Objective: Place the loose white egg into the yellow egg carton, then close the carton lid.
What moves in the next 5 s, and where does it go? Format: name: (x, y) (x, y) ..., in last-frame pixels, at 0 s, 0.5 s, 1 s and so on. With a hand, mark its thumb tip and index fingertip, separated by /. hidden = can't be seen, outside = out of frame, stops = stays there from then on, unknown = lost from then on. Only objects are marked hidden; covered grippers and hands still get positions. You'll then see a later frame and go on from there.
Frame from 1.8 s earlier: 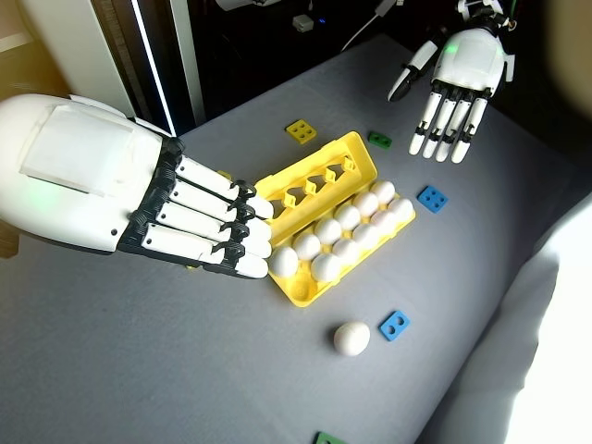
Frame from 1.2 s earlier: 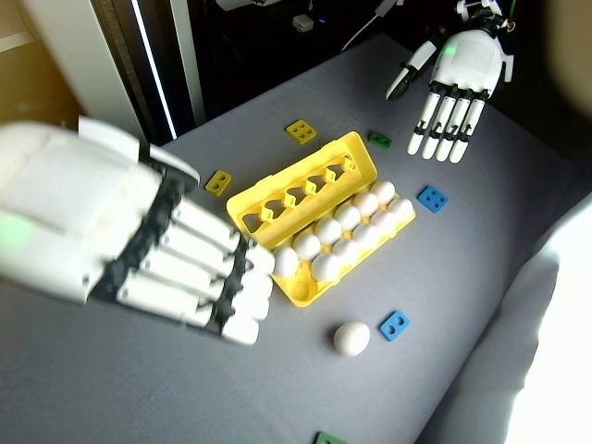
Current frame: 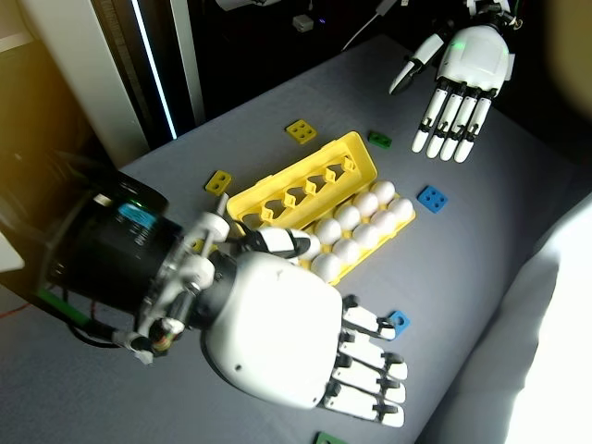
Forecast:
left robot hand: (314, 244)/(393, 333) (330, 284)/(394, 350) (347, 324)/(395, 366) (352, 327)/(402, 363) (351, 328)/(400, 357) (345, 328)/(390, 354) (341, 330)/(385, 354) (340, 330)/(382, 352) (340, 330)/(378, 349) stops
right robot hand: (390, 92)/(415, 151) (387, 91)/(408, 149) (384, 89)/(401, 148) (374, 78)/(384, 140) (367, 74)/(375, 136) stops

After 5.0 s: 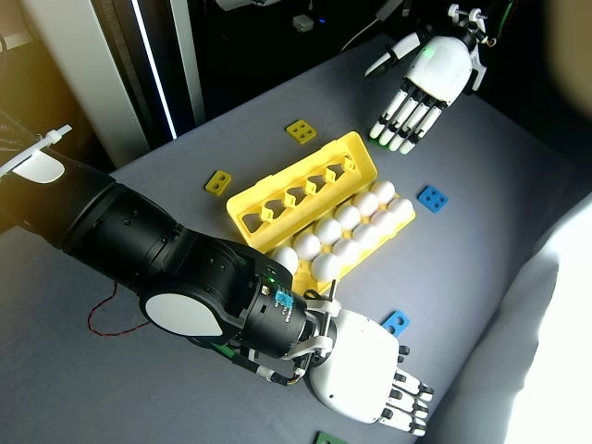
left robot hand: (340, 329)/(375, 348) (339, 330)/(371, 348) (330, 308)/(363, 326) (320, 286)/(354, 304) (305, 261)/(339, 278) (295, 261)/(329, 276) (295, 260)/(328, 275) (295, 262)/(327, 276) (295, 262)/(328, 275) (293, 260)/(328, 274) (290, 251)/(335, 269)

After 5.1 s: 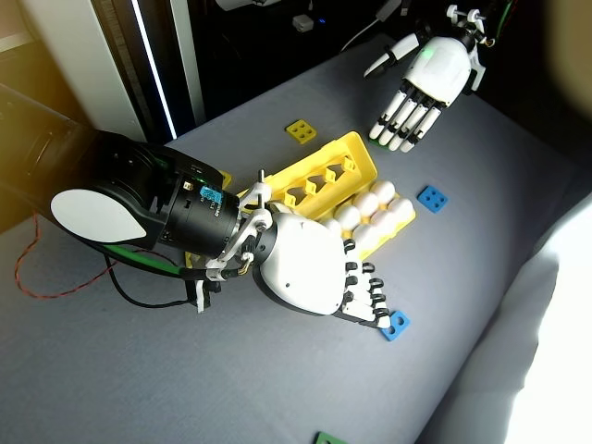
yellow egg carton lid: (302, 192) (302, 192) (302, 192) (302, 192) (302, 192) (302, 192) (312, 201) (330, 216) (344, 230) stops
left robot hand: (289, 247)/(339, 267) (310, 199)/(379, 224) (308, 151)/(359, 184) (258, 142)/(341, 202) (228, 141)/(329, 216) (228, 153)/(327, 224) (229, 160)/(326, 228) (232, 166)/(325, 230) stops
right robot hand: (364, 77)/(372, 137) (360, 76)/(368, 138) (359, 79)/(367, 139) (350, 79)/(355, 136) (340, 80)/(344, 136) (330, 82)/(333, 139) (334, 87)/(340, 146) (348, 94)/(357, 156) (358, 102)/(371, 166) (359, 106)/(374, 168) (372, 72)/(386, 132)

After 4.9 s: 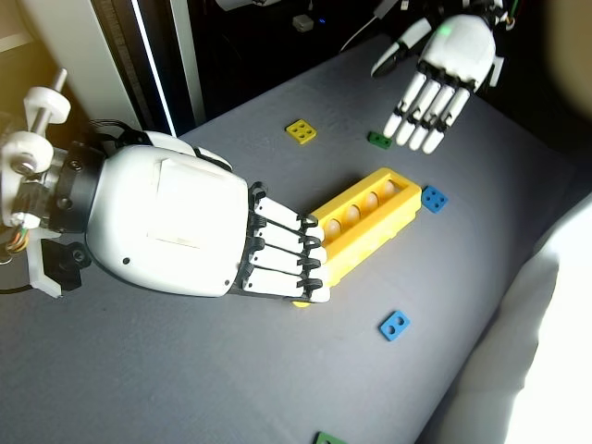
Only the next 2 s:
right robot hand: (373, 75)/(387, 136) (370, 59)/(381, 118) (369, 52)/(379, 111) (369, 57)/(379, 116) (366, 56)/(376, 116)

